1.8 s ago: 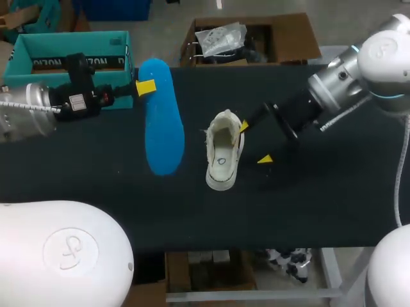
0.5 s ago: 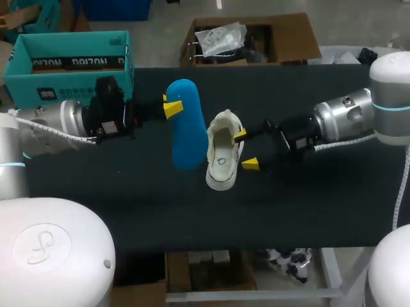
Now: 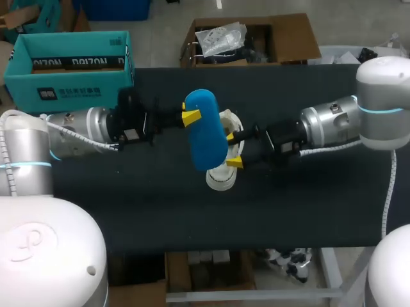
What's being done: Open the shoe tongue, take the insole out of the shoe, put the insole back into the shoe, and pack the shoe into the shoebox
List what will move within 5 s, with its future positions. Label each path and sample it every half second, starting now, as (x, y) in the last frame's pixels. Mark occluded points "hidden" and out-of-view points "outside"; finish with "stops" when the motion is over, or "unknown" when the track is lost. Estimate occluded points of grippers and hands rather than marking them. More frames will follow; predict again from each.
blue and white insole: (206, 130) (215, 133) (214, 136) (216, 139) (225, 145) (224, 150) (225, 162) (225, 171) stops
robot's left gripper: (193, 110) (202, 114) (200, 117) (191, 121) (163, 114) (164, 108) stops
robot's right gripper: (229, 154) (224, 155) (228, 157) (230, 161) (237, 166) (237, 171) (236, 179) (234, 186) stops

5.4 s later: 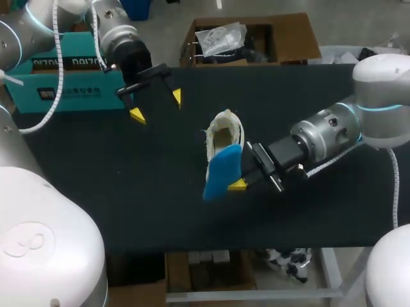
blue and white insole: (224, 171) (220, 166) (217, 160) (213, 155) (210, 153) (207, 150) (207, 148) (210, 147) (214, 146) stops
robot's left gripper: (161, 107) (156, 120) (161, 132) (161, 134) (164, 146) (173, 151) (175, 151) (185, 149) (199, 145) (204, 143) (206, 143)
robot's right gripper: (232, 186) (228, 177) (225, 169) (224, 172) (217, 168) (218, 161) (217, 162) (221, 159) (229, 156) stops

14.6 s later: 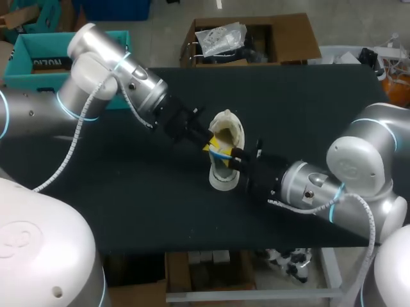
robot's left gripper: (215, 145) (217, 145) (215, 145) (216, 146) (216, 146) (216, 147) (215, 145) (199, 128) (182, 119) (170, 116) (162, 116)
robot's right gripper: (226, 157) (227, 155) (228, 155) (227, 153) (228, 158) (226, 158) (229, 161) (229, 168) (229, 165) (220, 165) (219, 171)

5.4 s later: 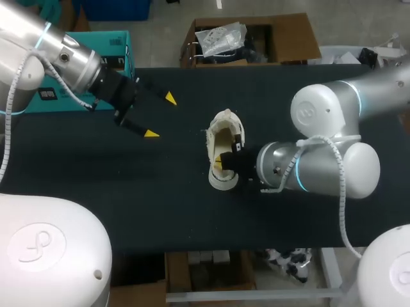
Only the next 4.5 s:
robot's left gripper: (163, 116) (163, 116) (165, 113) (160, 115) (162, 117) (183, 122) (189, 125) (204, 129) (206, 134) (212, 135)
robot's right gripper: (221, 162) (233, 152) (243, 146) (264, 139) (276, 135) (295, 130) (309, 125) (314, 125) (325, 125) (327, 128)

